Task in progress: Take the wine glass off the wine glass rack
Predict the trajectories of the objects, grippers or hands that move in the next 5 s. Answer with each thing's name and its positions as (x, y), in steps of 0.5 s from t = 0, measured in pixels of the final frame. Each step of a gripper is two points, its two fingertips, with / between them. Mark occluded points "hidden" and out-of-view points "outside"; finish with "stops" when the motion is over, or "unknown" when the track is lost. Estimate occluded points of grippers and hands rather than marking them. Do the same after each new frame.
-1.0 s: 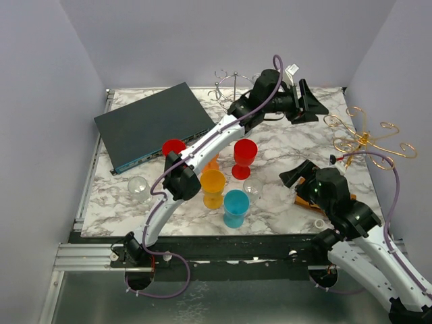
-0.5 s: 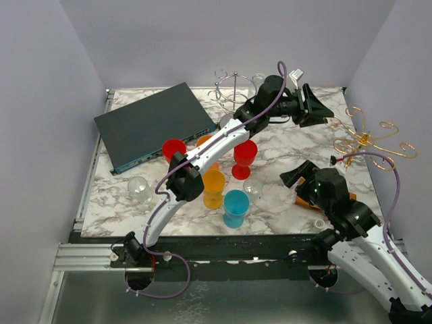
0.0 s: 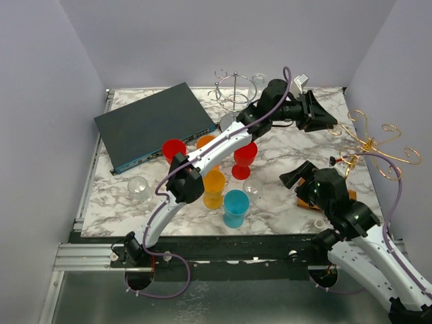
gold wire wine glass rack with wooden base: (358, 161) (359, 161) (358, 159) (346, 141) (338, 138) (339, 140) (340, 143) (340, 146) (338, 150) stops
robot's left gripper: (333, 125)/(336, 121) (338, 127)/(338, 127) (334, 124)/(335, 124) (329, 111)/(329, 111) (319, 105)/(319, 104) (321, 110)/(321, 110) (317, 108)/(317, 108) (320, 111)/(320, 111) (304, 102)/(310, 95) (298, 115)/(310, 105) (259, 110)/(279, 106)
robot's right gripper: (282, 176)/(297, 187) (282, 177)/(297, 189) (279, 174)/(296, 186) (273, 169)/(290, 179) (264, 166)/(281, 173) (265, 171)/(281, 176) (258, 173)/(272, 175) (258, 177)/(269, 176) (258, 175)/(269, 173) (258, 174)/(270, 172) (259, 171)/(270, 171)

